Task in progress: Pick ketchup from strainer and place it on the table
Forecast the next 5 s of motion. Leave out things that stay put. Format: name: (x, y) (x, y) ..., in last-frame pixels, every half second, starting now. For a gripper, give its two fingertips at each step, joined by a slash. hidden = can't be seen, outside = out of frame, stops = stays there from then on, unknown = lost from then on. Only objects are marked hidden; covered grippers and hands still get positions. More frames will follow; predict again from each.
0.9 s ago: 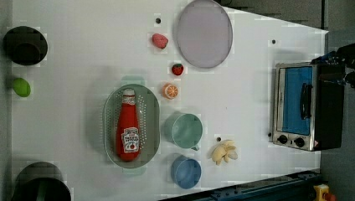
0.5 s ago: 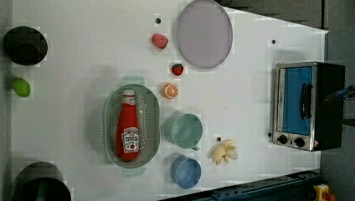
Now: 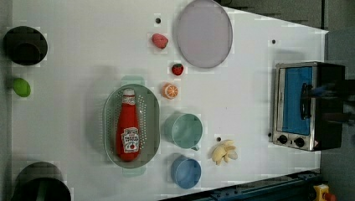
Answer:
red ketchup bottle: (128, 127) (128, 127) (128, 127) (128, 127) (129, 126) (130, 123) (130, 122) (136, 121) (163, 118) (215, 78) (270, 64)
black robot gripper: (307, 93)/(322, 118) (216, 124)/(233, 144) (149, 143)/(166, 159) (135, 146)/(150, 155) (124, 145)/(138, 151) (120, 136)/(133, 143) (118, 133)/(131, 139) (121, 132)/(136, 139) (147, 131)/(162, 140) (201, 85)/(215, 98) (259, 64)/(273, 80)

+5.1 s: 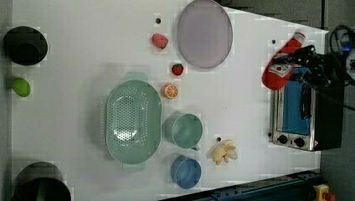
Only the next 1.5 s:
red ketchup bottle: (283, 62) (266, 80) (241, 96) (227, 106)
black robot gripper: (273, 61)/(287, 77) (258, 78)/(271, 94) (235, 94)/(248, 110) (222, 103)/(235, 118)

